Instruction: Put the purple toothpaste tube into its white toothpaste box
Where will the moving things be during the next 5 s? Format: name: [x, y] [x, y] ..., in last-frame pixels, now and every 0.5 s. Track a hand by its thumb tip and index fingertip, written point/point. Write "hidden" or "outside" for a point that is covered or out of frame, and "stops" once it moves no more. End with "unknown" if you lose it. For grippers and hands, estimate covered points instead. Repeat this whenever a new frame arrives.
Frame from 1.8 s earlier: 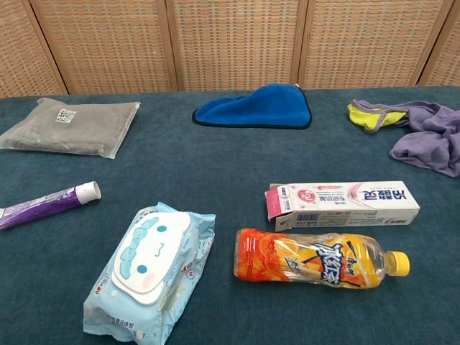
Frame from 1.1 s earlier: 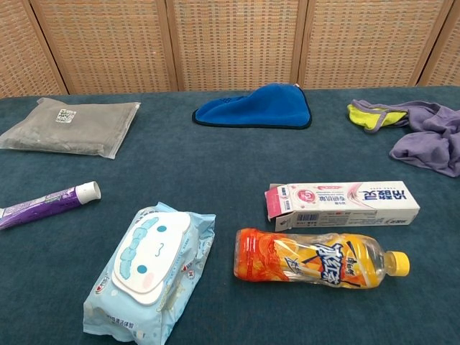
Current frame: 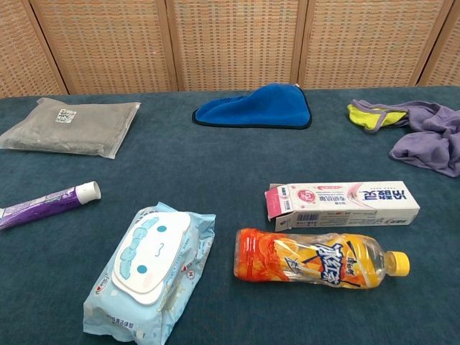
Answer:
purple toothpaste tube: [45, 206] [45, 206] [45, 206] [45, 206] [45, 206] [45, 206] [46, 208] [48, 195] [46, 171] [38, 137] [19, 98]
left robot hand: outside outside [23, 198]/[32, 165] [31, 207]/[38, 175] [38, 216]/[43, 185] [41, 219]/[45, 191] [50, 219]/[48, 196] [55, 203]/[46, 185] [54, 180]/[44, 161] [44, 148]/[37, 125] [22, 113]/[12, 88]

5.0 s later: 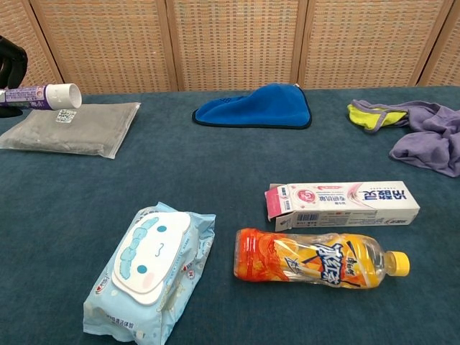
purple toothpaste tube: [19, 98] [15, 91] [16, 96] [17, 101] [19, 105] [20, 106] [24, 102] [39, 102] [59, 105] [76, 112] [89, 125]
white toothpaste box: [343, 205] [343, 205] [343, 205] [343, 205] [343, 205] [346, 207] [338, 190] [315, 168] [287, 155] [265, 159] [250, 159]
left robot hand: [22, 113]/[12, 88] [18, 106]/[9, 80] [20, 110]/[11, 85] [21, 114]/[13, 90] [23, 118]/[15, 95] [24, 120]/[16, 97] [29, 116]/[21, 92] [44, 116]/[37, 91] [62, 117]/[60, 92] [77, 123]/[78, 99] [92, 137]/[96, 113]
right robot hand: outside [446, 204]/[389, 119] [397, 215]/[348, 137] [357, 223]/[316, 151] [338, 224]/[308, 167] [333, 223]/[318, 183] [325, 204]/[318, 166] [304, 183]/[298, 141] [277, 172]/[271, 127] [256, 175]/[250, 130] [241, 175]/[237, 131]

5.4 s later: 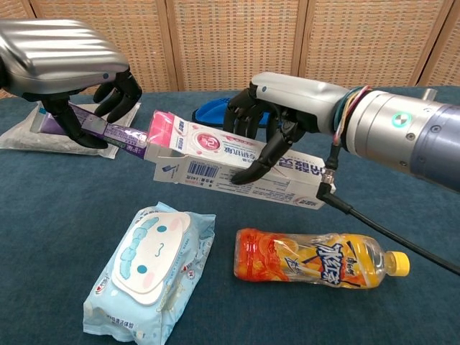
purple toothpaste tube: [101, 132] [105, 130] [108, 126] [115, 121] [123, 116] [140, 112] [145, 107] hidden hidden hidden hidden
white toothpaste box: [239, 162] [237, 165] [231, 165] [223, 164] [216, 165] [205, 146] [213, 138] [214, 130] [234, 121] [281, 114] [359, 124]
left robot hand: [107, 146]/[110, 121] [112, 142]/[115, 117] [119, 138]/[122, 112] [128, 136]/[130, 110] [135, 134]/[137, 108] [137, 122]/[182, 73] [128, 114]/[191, 42] [145, 107]/[205, 21] [139, 85]/[186, 6] [98, 66]/[130, 0] [29, 93]/[58, 5]
right robot hand: [231, 180]/[227, 135] [229, 184]/[225, 138] [223, 183]/[220, 138] [211, 181]/[210, 134] [200, 178]/[199, 131] [193, 162]/[195, 116] [202, 154]/[205, 108] [203, 144]/[209, 101] [222, 133]/[230, 92] [269, 126]/[275, 85] [346, 139]/[346, 97]

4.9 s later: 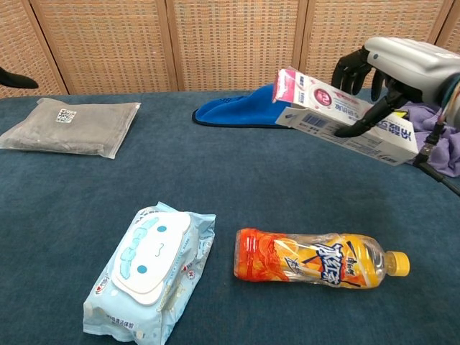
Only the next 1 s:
white toothpaste box: [346, 119] [404, 148] [415, 186]
left robot hand: [38, 86]/[61, 0] [2, 117]/[42, 24] [0, 133]/[26, 40]
right robot hand: [335, 134]/[336, 91] [388, 165]/[381, 123] [405, 198]/[386, 146]

